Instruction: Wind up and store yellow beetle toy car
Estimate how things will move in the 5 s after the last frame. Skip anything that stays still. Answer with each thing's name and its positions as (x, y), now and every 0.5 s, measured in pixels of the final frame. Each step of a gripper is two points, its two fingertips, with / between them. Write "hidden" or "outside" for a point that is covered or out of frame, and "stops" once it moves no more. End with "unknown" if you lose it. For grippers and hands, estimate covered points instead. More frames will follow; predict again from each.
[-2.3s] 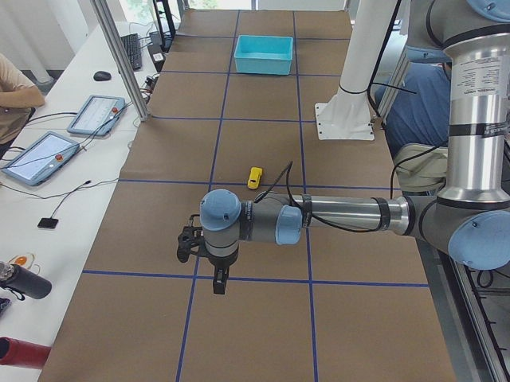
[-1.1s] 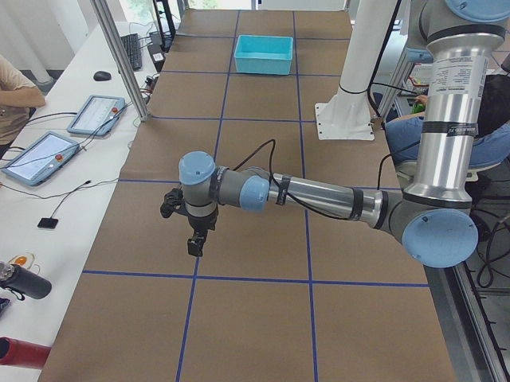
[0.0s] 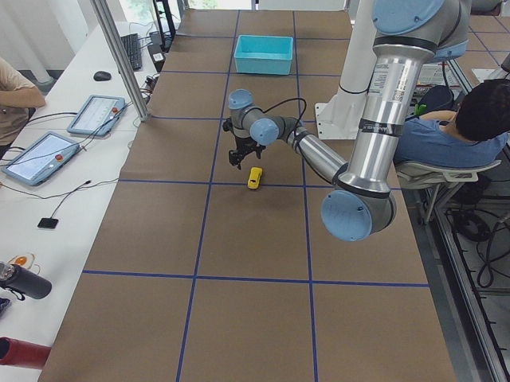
yellow beetle toy car: (255, 177) (255, 177) (255, 177) (255, 177) (255, 177) (255, 177) (255, 177) (253, 177) (248, 176) (243, 176) (240, 175)
robot's left gripper: (240, 169)/(258, 159) (261, 161)/(280, 157) (255, 161)/(275, 164) (250, 162)/(269, 167) (244, 167)/(263, 171) (244, 168)/(263, 172) (245, 170)/(265, 173) (248, 171)/(266, 174) (249, 171)/(260, 173) (241, 170)/(252, 172) (233, 168)/(244, 169)

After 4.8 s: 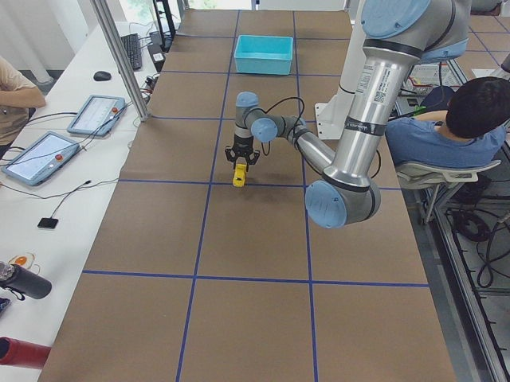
yellow beetle toy car: (240, 175) (240, 174) (241, 174) (241, 174) (239, 176) (239, 177) (239, 180) (239, 183) (239, 186) stops
robot's left gripper: (235, 169)/(246, 171) (235, 166)/(246, 167) (237, 168)/(248, 168) (236, 166)/(247, 167) (235, 168)/(245, 170) (235, 171)/(246, 172) (234, 174)/(245, 175) (235, 178)/(246, 179) (235, 180)/(245, 181) (235, 182)/(246, 184) (236, 185)/(247, 186)

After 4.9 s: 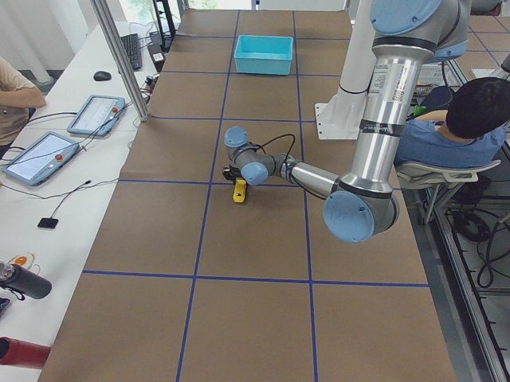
yellow beetle toy car: (240, 189) (240, 191) (241, 193) (241, 194) (241, 196) (243, 199) (246, 184) (253, 148) (260, 111) (265, 84) (266, 81)
robot's left gripper: (236, 184)/(247, 186) (237, 186)/(247, 188) (236, 187)/(247, 189) (236, 187)/(247, 188) (238, 190)/(249, 192) (240, 194)/(251, 196) (234, 194)/(255, 196) (234, 194)/(254, 196) (234, 194)/(254, 196) (233, 194)/(253, 196) (217, 205)/(239, 204)

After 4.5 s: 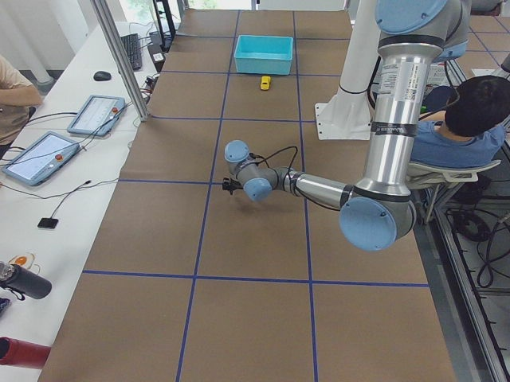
yellow beetle toy car: (265, 83) (266, 81) (266, 80) (266, 79) (266, 79) (266, 79) (266, 79) (266, 79) (266, 79) (266, 79) (262, 72)
robot's left gripper: (232, 194)/(253, 196) (216, 207)/(238, 205) (202, 230)/(221, 214) (212, 249)/(222, 224) (228, 269)/(236, 242) (226, 274)/(233, 247) stops
robot's right gripper: (258, 4)/outside outside (261, 4)/outside (269, 25)/(257, 19) (281, 48)/(266, 44) (282, 64)/(266, 61) (275, 73)/(259, 71) (273, 75)/(258, 73) (274, 78)/(259, 76) (274, 80)/(260, 78) (270, 80)/(263, 79)

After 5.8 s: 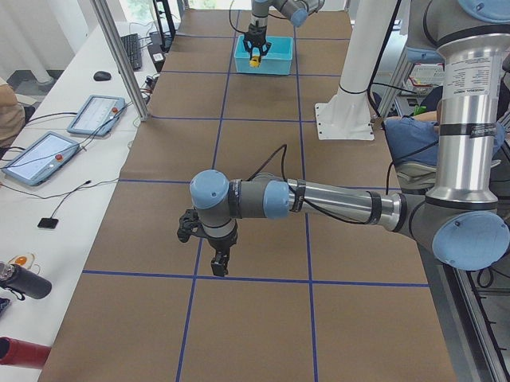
yellow beetle toy car: (255, 60) (255, 53) (254, 46) (257, 49) (260, 54) (264, 59) stops
robot's right gripper: (259, 60)/(251, 58) (259, 40)/(251, 39) (258, 44)/(251, 43) (260, 57)/(253, 56) (267, 59)/(260, 59) (271, 56)/(258, 56) (263, 36)/(249, 32) (253, 18)/(245, 10) (250, 12)/(249, 6) stops

